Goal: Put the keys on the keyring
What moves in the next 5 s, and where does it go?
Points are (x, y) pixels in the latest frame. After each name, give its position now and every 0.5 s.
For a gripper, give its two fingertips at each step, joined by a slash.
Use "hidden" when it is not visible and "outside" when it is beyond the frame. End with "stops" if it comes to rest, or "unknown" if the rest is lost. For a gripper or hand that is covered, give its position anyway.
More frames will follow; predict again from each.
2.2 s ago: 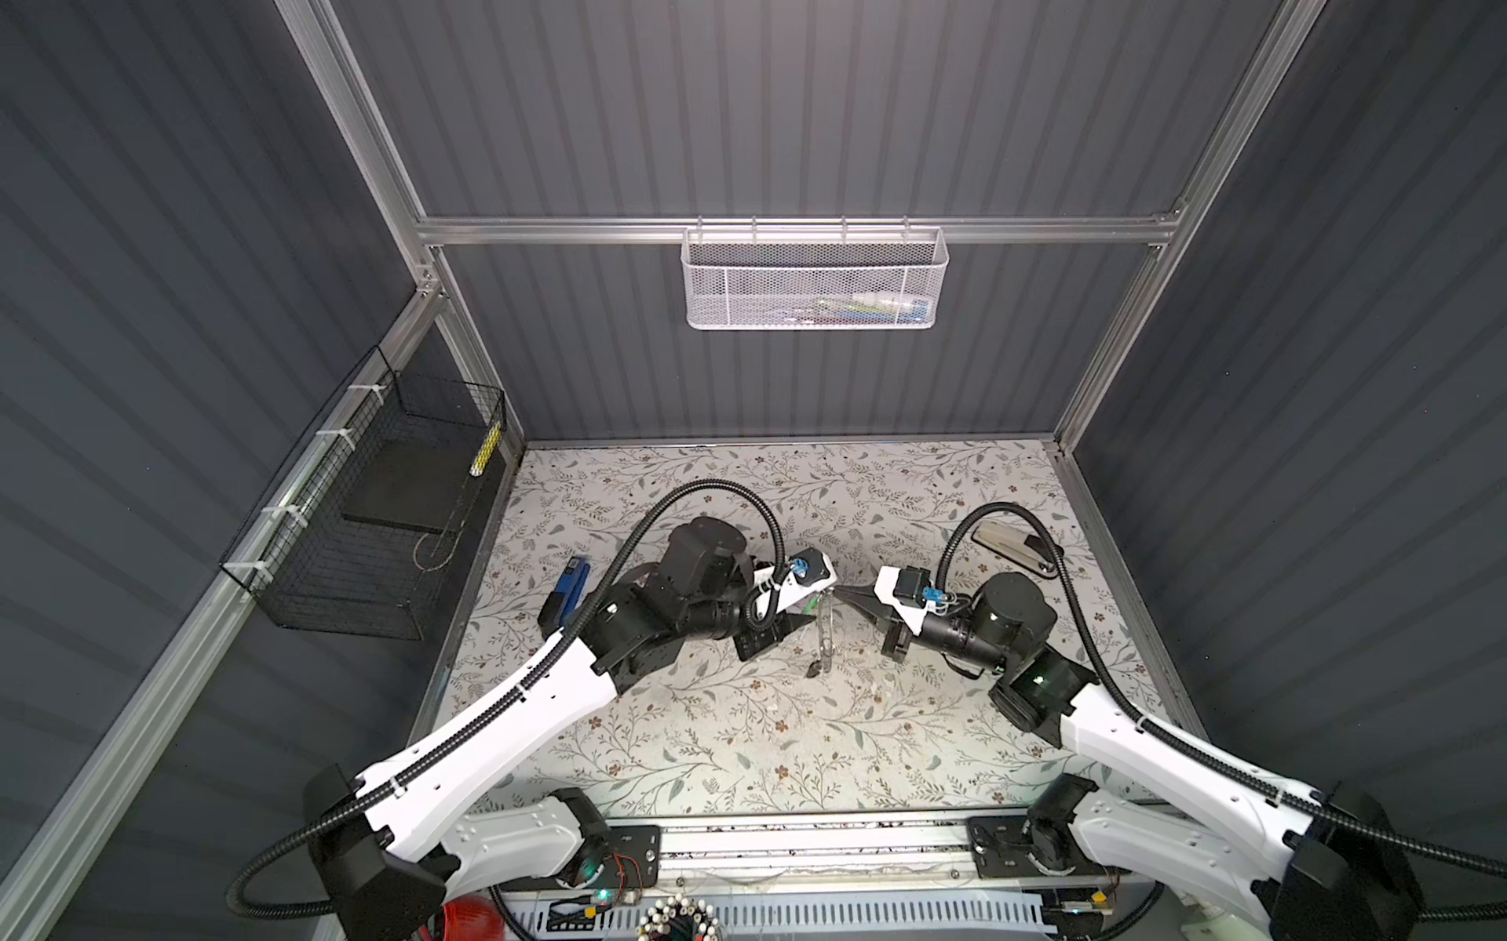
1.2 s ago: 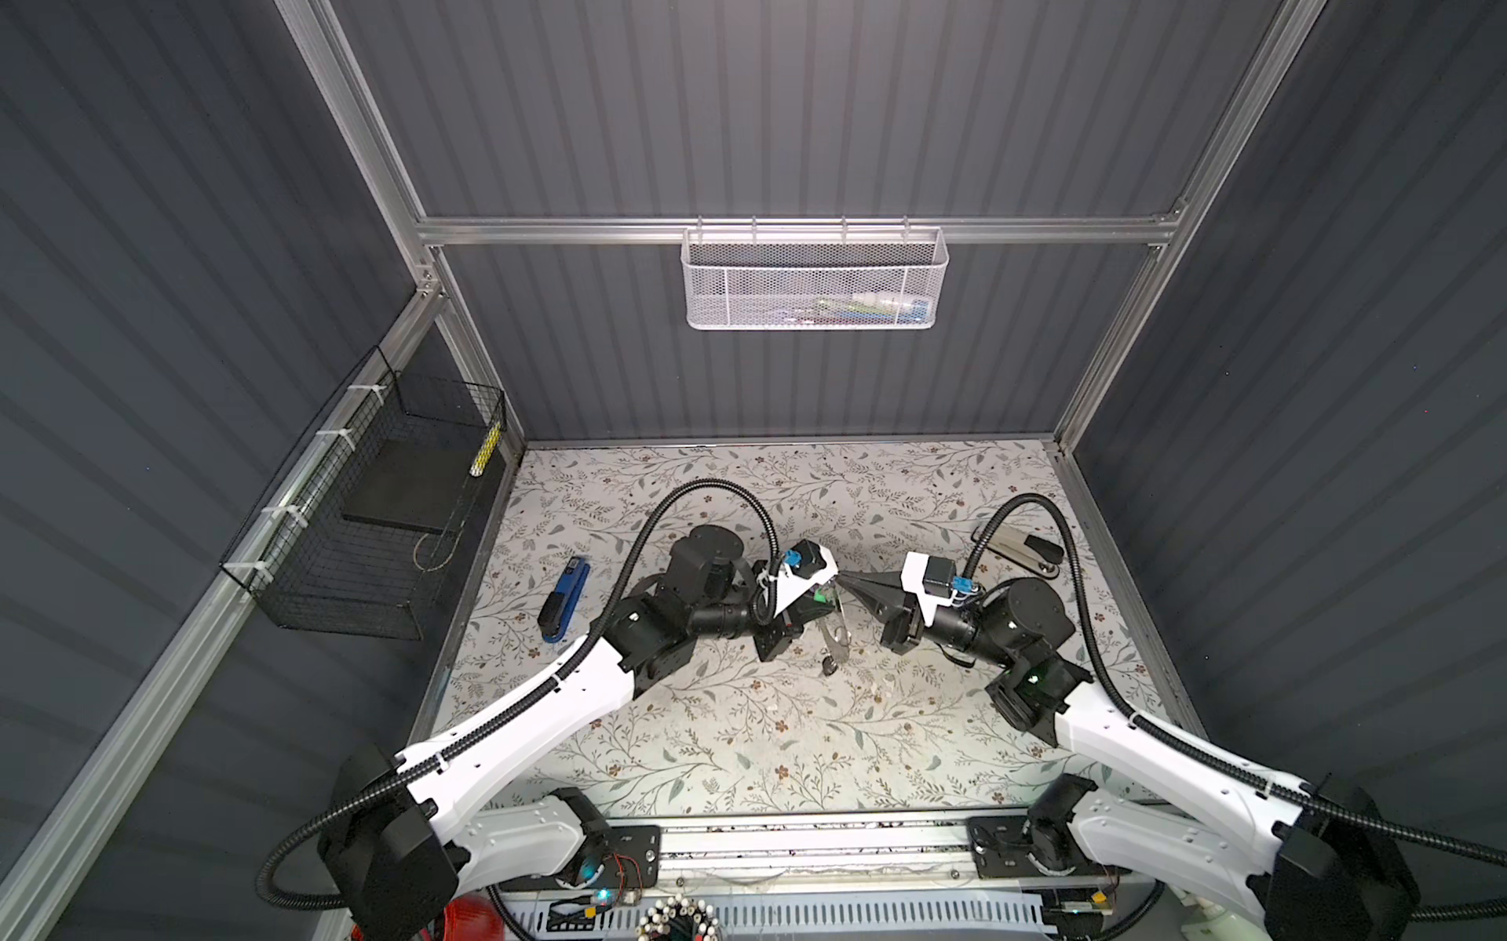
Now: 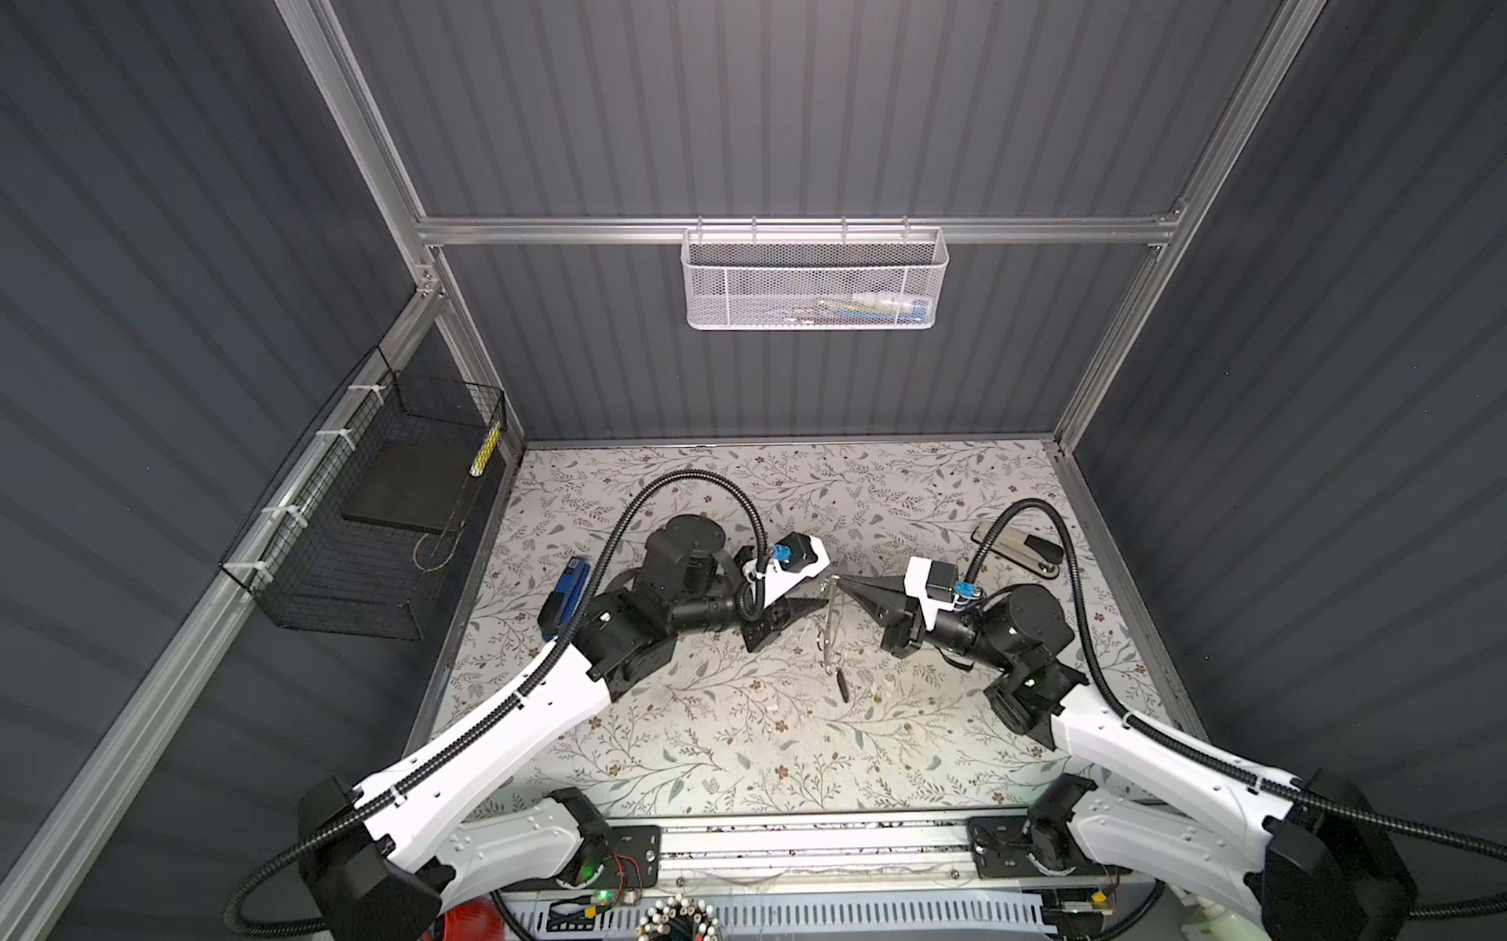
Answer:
key with black tag: (841, 682) (848, 652) (815, 663) (826, 670) (824, 670) (824, 670) (840, 677) (834, 675) (813, 661) (819, 652) (826, 661)

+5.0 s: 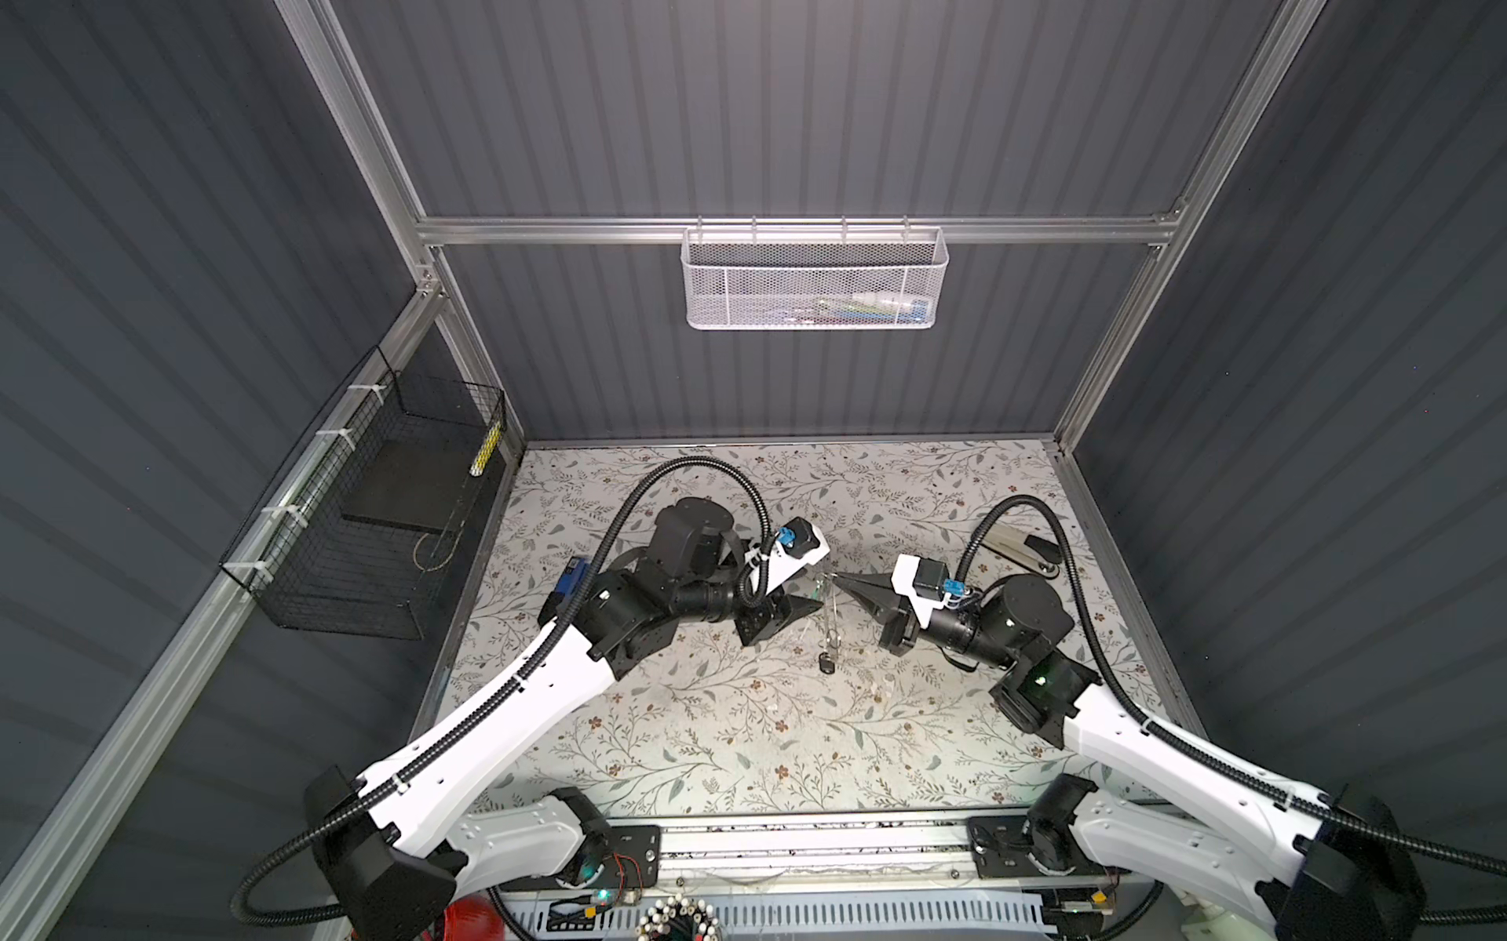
large flat metal keyring: (831, 616) (841, 616) (839, 611) (836, 611) (825, 617) (824, 624) (824, 624) (827, 624) (825, 623) (809, 622) (814, 643)
key with black tag: (826, 661) (826, 661) (837, 640) hidden (791, 666) (814, 663) (818, 657) (813, 662) (817, 673) (804, 656) (812, 669)
key with green tag: (822, 590) (829, 588) hidden hidden (822, 598) (822, 600) (822, 602) (825, 604) (820, 601) (802, 599) (800, 623)
robot's left gripper: (807, 575)/(820, 606) (831, 591)/(833, 597) (838, 600)/(838, 601) (841, 613)/(841, 614) (821, 596)/(829, 626) (804, 574)/(813, 597) (820, 573)/(825, 590) (830, 583)/(831, 586) (826, 561)/(826, 562) (808, 587)/(808, 588) (799, 603)/(799, 604)
robot's right gripper: (835, 577)/(835, 577) (836, 575)/(836, 575) (839, 573)/(839, 573) (839, 579)/(839, 579) (840, 578)/(840, 578) (837, 581)/(837, 581) (837, 584)/(838, 584) (837, 585)/(837, 585) (846, 585)/(860, 555) (843, 583)/(855, 562) (832, 618)/(841, 600)

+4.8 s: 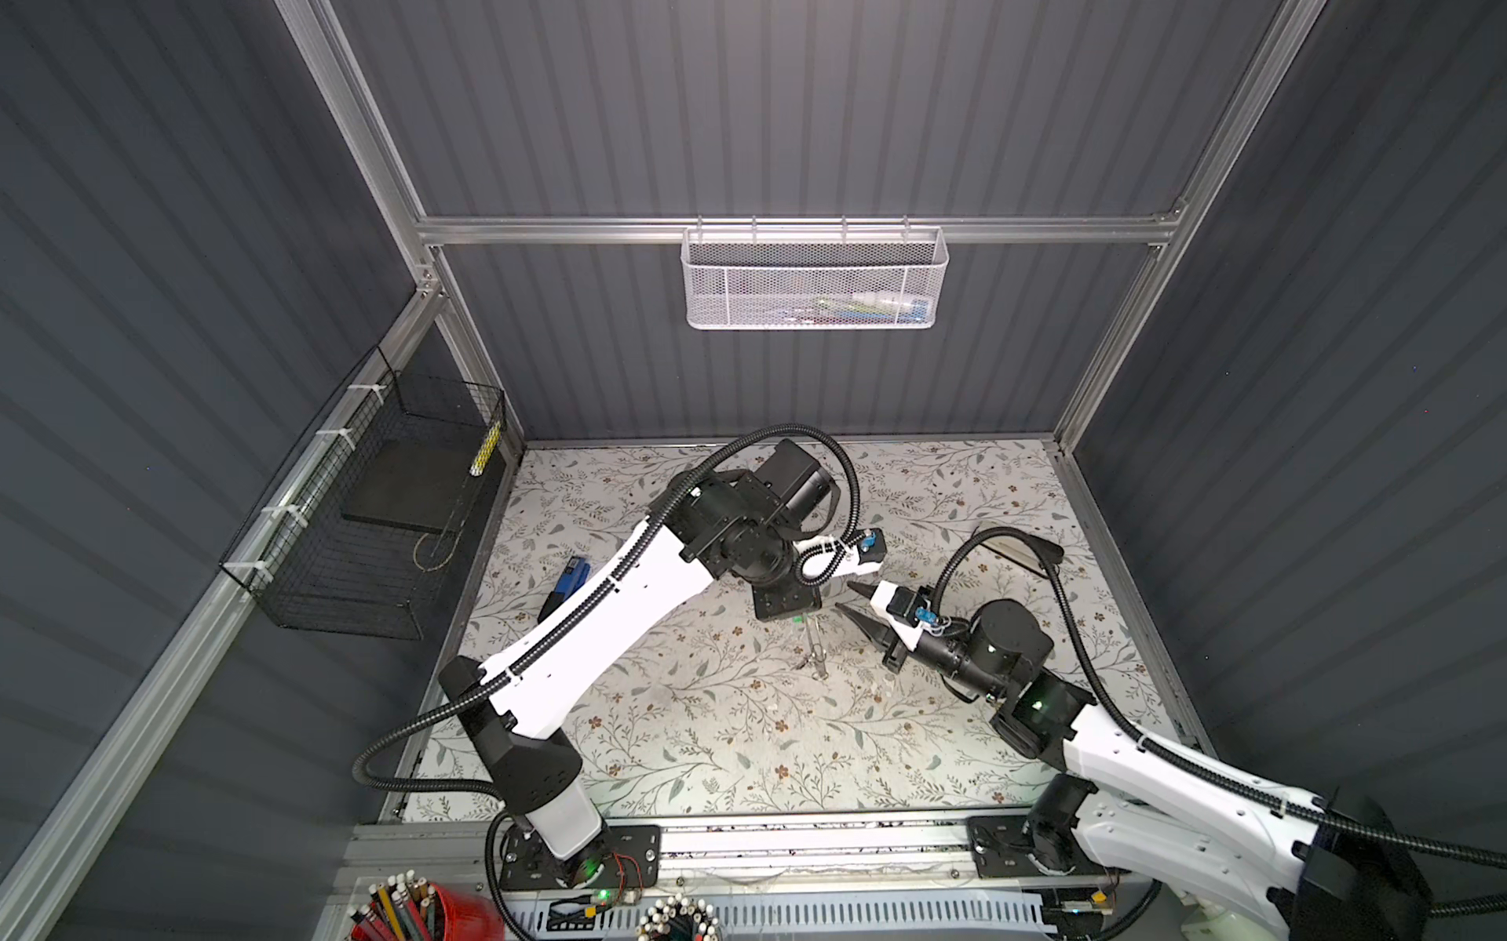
large flat metal keyring: (815, 638) (812, 652) (809, 667) (810, 674) (810, 676) (808, 676) (808, 653) (813, 622) (825, 615) stops
key with black tag: (817, 663) (805, 676) (793, 689) (791, 698) (794, 702) (794, 702) (801, 695) (809, 662) (815, 649) hidden hidden
key with green tag: (801, 616) (799, 632) (797, 648) (798, 656) (800, 658) (798, 656) (800, 632) (808, 605) (813, 597) (822, 592) (826, 590)
robot's left gripper: (808, 594)/(808, 595) (790, 622)/(790, 623) (802, 631)/(802, 632) (807, 637)/(807, 637) (810, 635)/(810, 636) (809, 637)/(809, 637) (775, 573)/(790, 612) (787, 601)/(803, 633) (806, 594)/(815, 611) (825, 606)/(826, 607) (827, 603)/(828, 604)
robot's right gripper: (837, 603)/(848, 585) (830, 630)/(839, 611) (821, 649)/(825, 635) (814, 640)/(818, 629) (814, 637)/(816, 632) (814, 638)/(815, 636) (820, 625)/(821, 624) (824, 586)/(824, 585) (821, 576)/(821, 576) (824, 569)/(824, 568) (831, 566)/(831, 566)

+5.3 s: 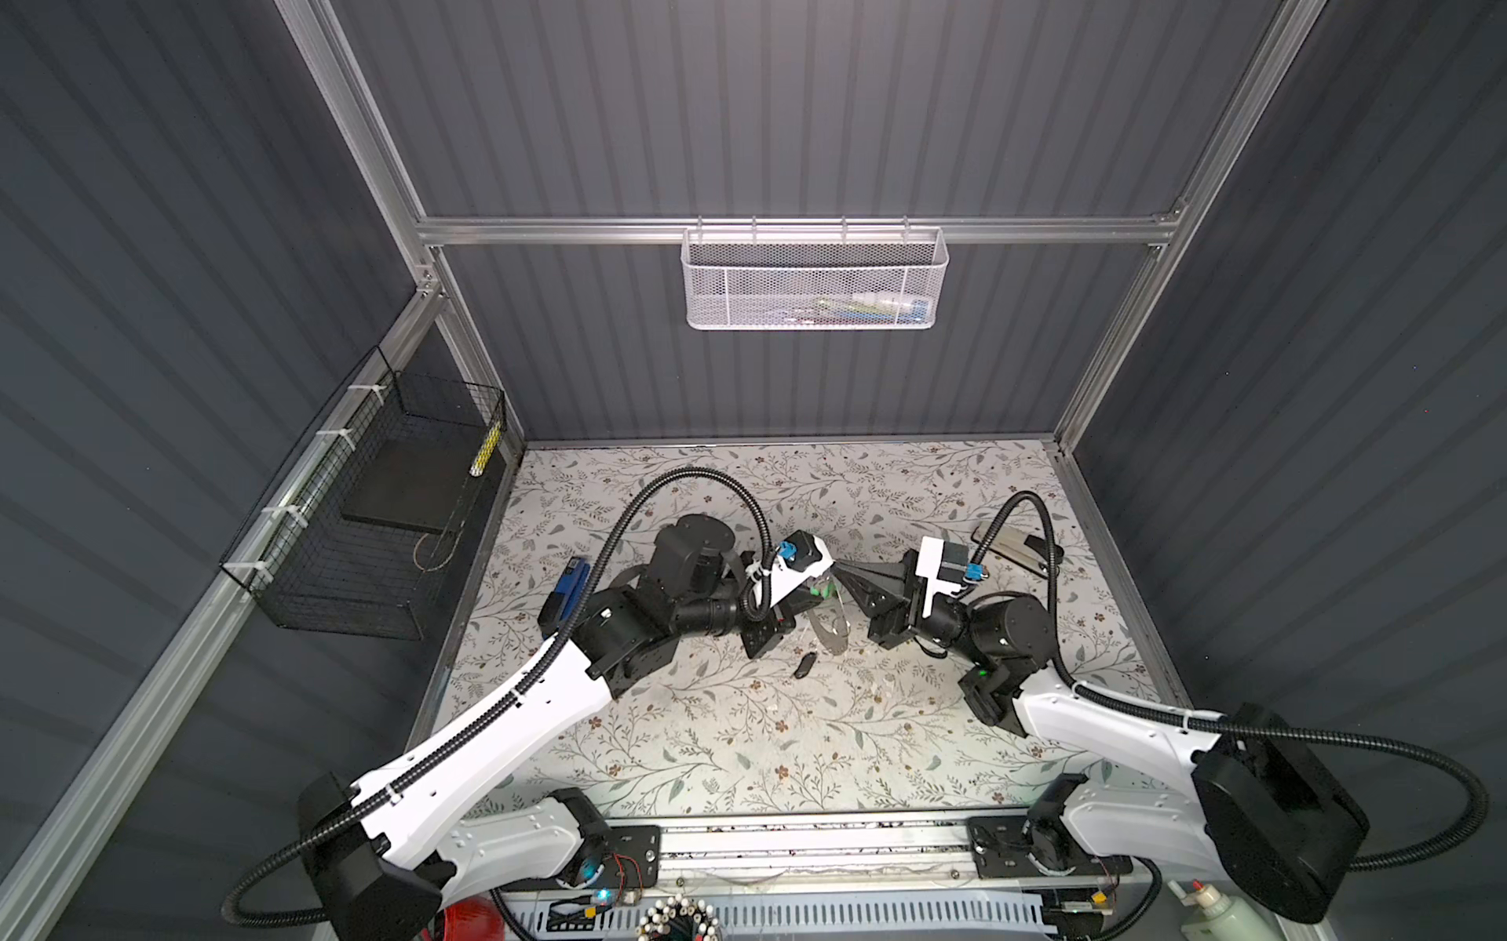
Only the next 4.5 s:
large flat metal keyring: (829, 616) (823, 609) (810, 610) (824, 608) (881, 590) (862, 595) (824, 615) (792, 631) stops
key with black tag: (805, 663) (824, 656) (802, 656) (806, 653) (855, 634) (900, 626) (868, 639) (843, 649) stops
key with green tag: (826, 590) (815, 590) (796, 598) hidden (892, 548) hidden hidden hidden (725, 638) (725, 638)
robot's left gripper: (820, 599)/(820, 600) (807, 584)/(807, 585) (800, 584)/(800, 586) (806, 586)/(806, 587) (867, 565)/(867, 566) (830, 583)/(831, 584) (755, 628)/(755, 629) (719, 635)/(721, 640) (663, 596)/(684, 621) (588, 597)/(639, 601)
robot's right gripper: (833, 565)/(834, 565) (831, 571)/(831, 571) (833, 571)/(833, 570) (845, 572)/(850, 557) (929, 550)/(952, 530) (921, 559)/(945, 542) (908, 569)/(931, 553) (911, 568)/(937, 553) (938, 556)/(982, 544) (963, 586)/(1017, 584)

